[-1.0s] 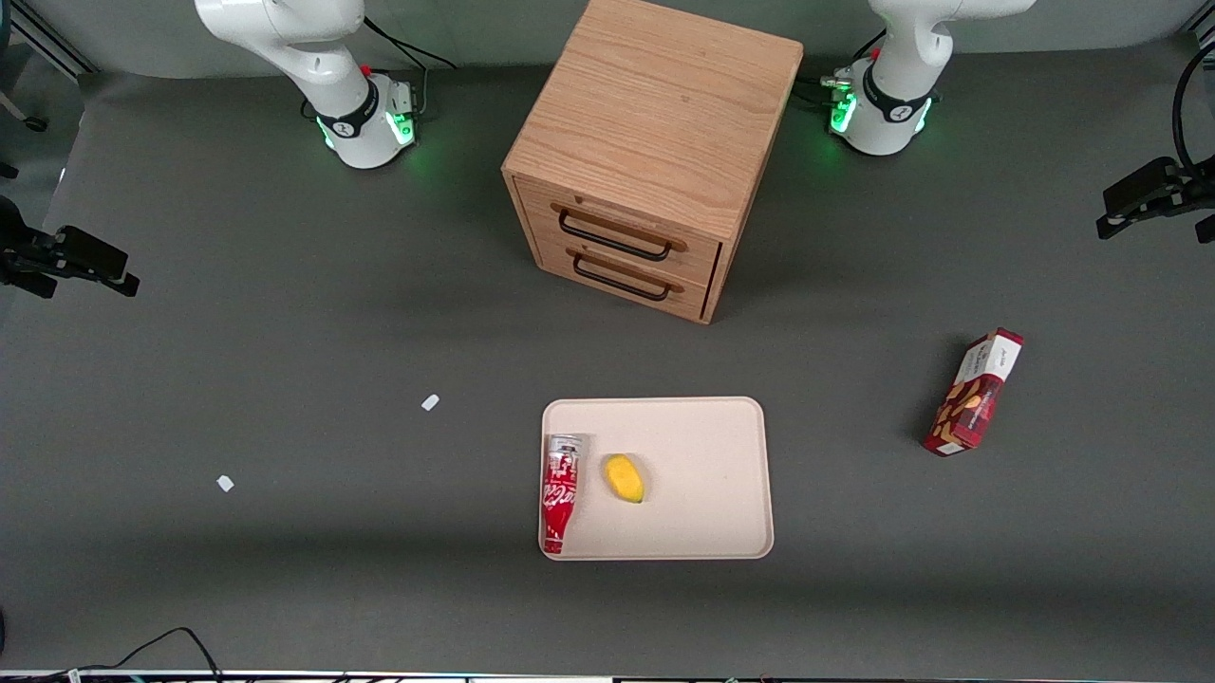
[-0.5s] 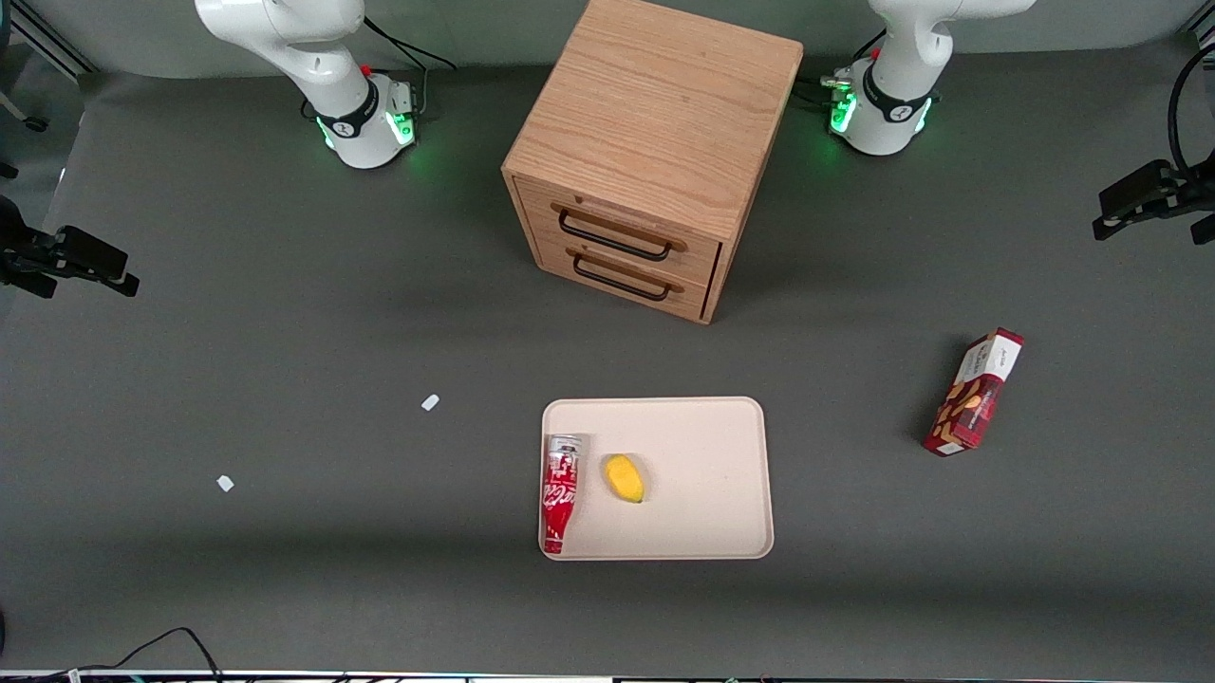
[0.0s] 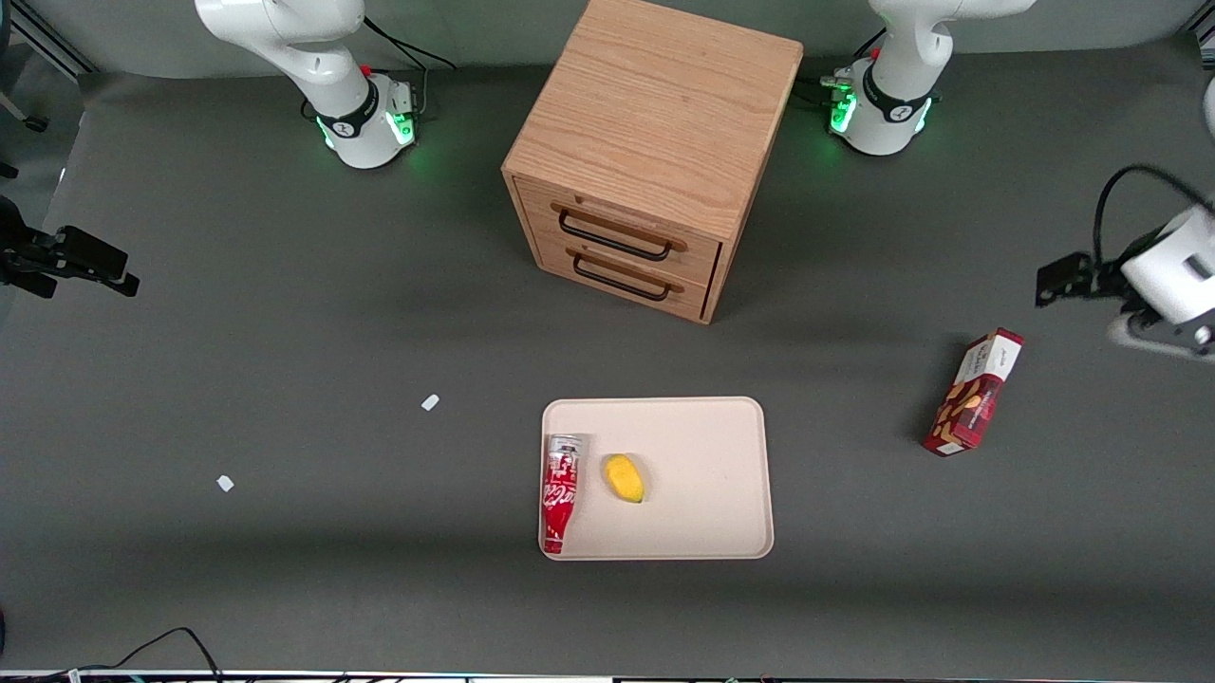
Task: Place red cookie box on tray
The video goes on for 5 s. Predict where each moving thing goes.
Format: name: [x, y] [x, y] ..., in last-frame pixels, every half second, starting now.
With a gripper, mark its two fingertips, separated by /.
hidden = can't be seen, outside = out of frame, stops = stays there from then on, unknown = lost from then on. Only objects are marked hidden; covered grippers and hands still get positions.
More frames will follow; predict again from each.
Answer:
red cookie box: [974, 393] [974, 393] [975, 394] [975, 395] [975, 392] [972, 375] [943, 374] [826, 424] [762, 456] [752, 465] [752, 467]
gripper: [1044, 295]/[1123, 308] [988, 374]/[1053, 393] [960, 384]/[1016, 407] [962, 388]/[1002, 404] [975, 395]/[984, 399] [996, 388]/[1004, 391] [929, 363]/[938, 364] [810, 433]/[818, 433] [753, 464]/[760, 464] [747, 469]/[754, 469] [729, 477]/[774, 475]

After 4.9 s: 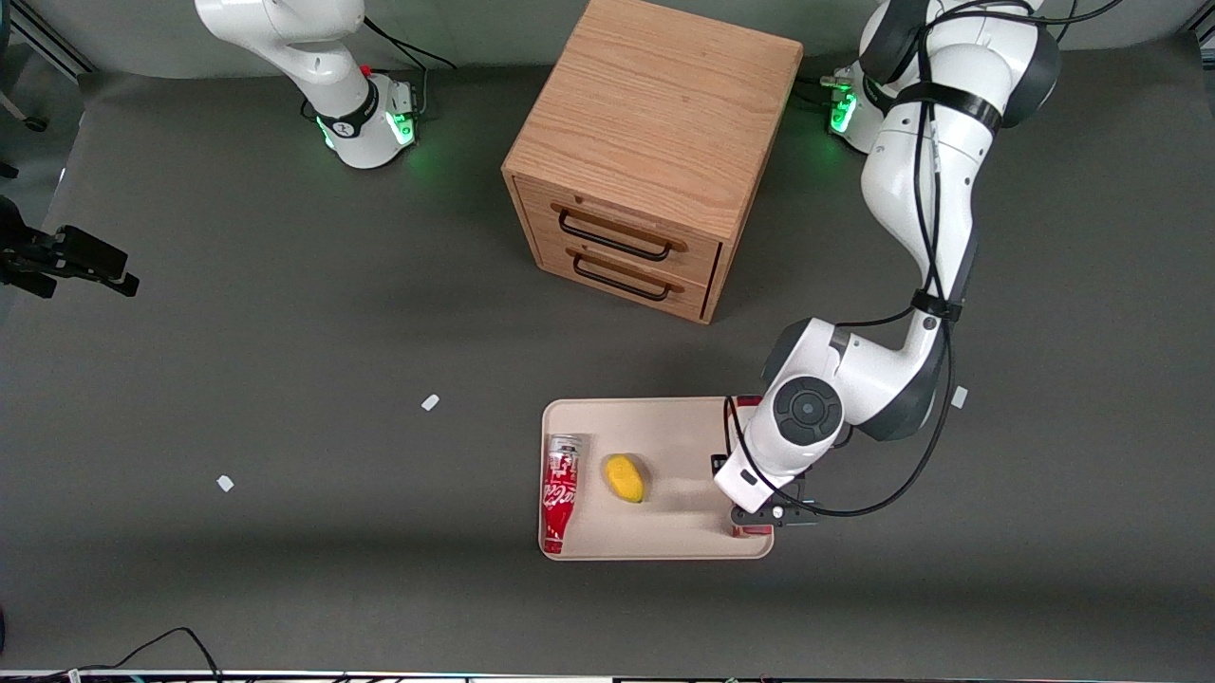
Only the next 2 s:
gripper: [733, 477]/[770, 475] [728, 481]/[783, 477] [795, 467]/[856, 456] [968, 358]/[1041, 343] [1065, 258]/[1149, 248]

